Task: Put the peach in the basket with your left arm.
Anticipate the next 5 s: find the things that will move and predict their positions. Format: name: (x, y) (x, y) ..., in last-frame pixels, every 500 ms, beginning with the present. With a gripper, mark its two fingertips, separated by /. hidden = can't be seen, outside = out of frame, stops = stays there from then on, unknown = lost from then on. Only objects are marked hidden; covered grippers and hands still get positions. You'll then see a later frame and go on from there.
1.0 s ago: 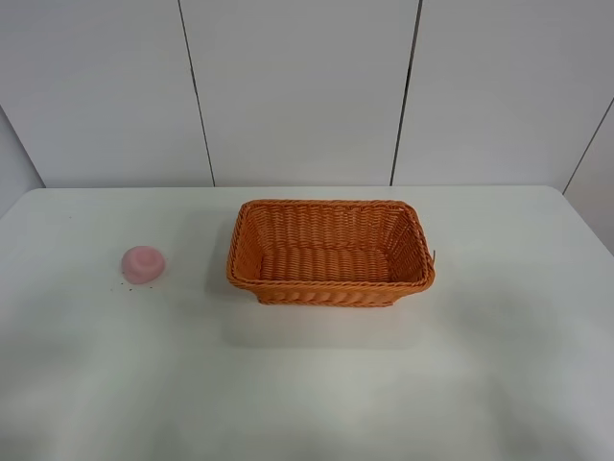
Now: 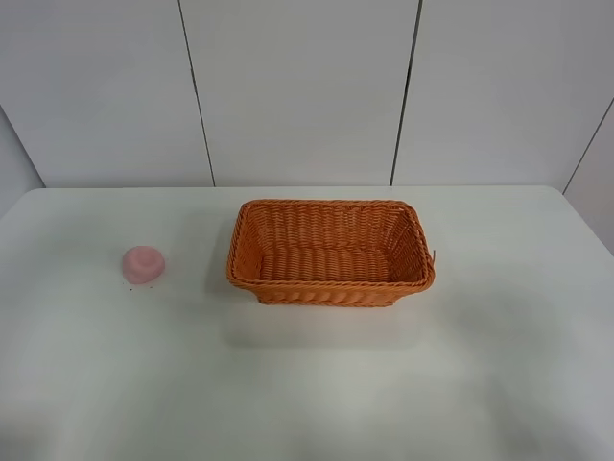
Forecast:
pink peach: (143, 264) (143, 264) (143, 264) (140, 264) (140, 264) (137, 263) (124, 215) (194, 194) (290, 223) (329, 264) (332, 268)
black robot gripper: outside outside (116, 245)/(156, 246) (121, 259)/(158, 261) (123, 261)/(157, 263) (133, 261)/(144, 264) (117, 211)/(128, 215) (187, 189)/(197, 193) (285, 219)/(292, 224) (314, 255)/(336, 268) (286, 232)/(328, 250)

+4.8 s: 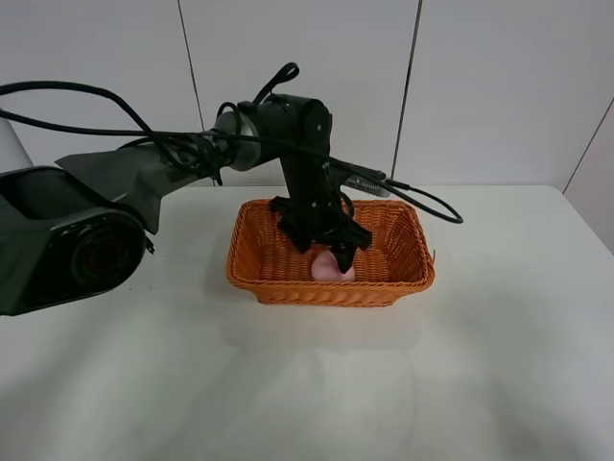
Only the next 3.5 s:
black robot gripper: (302, 252)/(344, 273) (261, 203)/(303, 216) (153, 180)/(195, 181) (106, 194)/(152, 194) (55, 245)/(110, 244) (11, 389)/(29, 385) outside outside

